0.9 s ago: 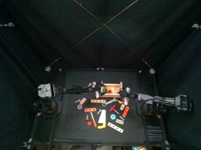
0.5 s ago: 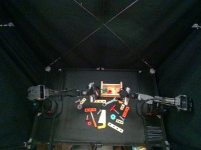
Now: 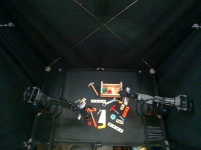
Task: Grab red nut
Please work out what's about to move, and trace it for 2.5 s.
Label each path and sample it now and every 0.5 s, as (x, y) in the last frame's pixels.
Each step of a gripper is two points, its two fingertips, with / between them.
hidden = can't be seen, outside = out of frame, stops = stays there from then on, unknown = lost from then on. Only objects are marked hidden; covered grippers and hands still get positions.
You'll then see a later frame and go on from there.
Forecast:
robot's left gripper: (94, 111)/(91, 118) (92, 118)/(88, 125) (91, 121)/(87, 128) (92, 121)/(88, 128) stops

